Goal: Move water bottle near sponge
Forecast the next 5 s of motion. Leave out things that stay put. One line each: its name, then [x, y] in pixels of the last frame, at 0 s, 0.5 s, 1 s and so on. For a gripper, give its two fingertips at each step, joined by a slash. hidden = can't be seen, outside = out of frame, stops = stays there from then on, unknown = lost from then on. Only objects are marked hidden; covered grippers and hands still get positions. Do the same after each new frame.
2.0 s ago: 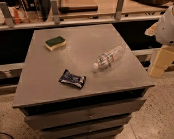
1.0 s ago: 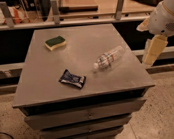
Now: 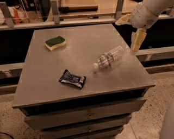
clear plastic water bottle: [110, 57] [110, 57] [110, 57] [110, 57] [110, 57] [110, 58] [111, 59] [110, 55] [105, 46] [100, 39] [94, 36]
robot gripper: [116, 23]/[133, 54] [112, 28]/[131, 56] [108, 32]/[130, 59] [105, 37]/[129, 62] [103, 40]/[128, 65] [106, 49]/[121, 65] [108, 53]/[117, 63] [108, 50]/[115, 60] [104, 41]/[109, 52] [100, 35]/[104, 46] [95, 32]/[97, 43]

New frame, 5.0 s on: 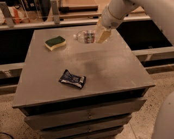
clear plastic water bottle: [94, 36] [87, 36] [80, 35] [76, 36] [74, 38] [74, 39] [74, 40] [74, 39] [76, 40] stops
robot gripper: [95, 32]/[97, 43] [89, 32]/[90, 43] [82, 31]/[83, 42] [78, 32]/[79, 43] [76, 34]/[77, 44] [77, 36]/[77, 45] [77, 37]/[77, 46] [77, 36]/[78, 45] [78, 32]/[80, 47] [80, 28]/[83, 49] [83, 28]/[85, 48]

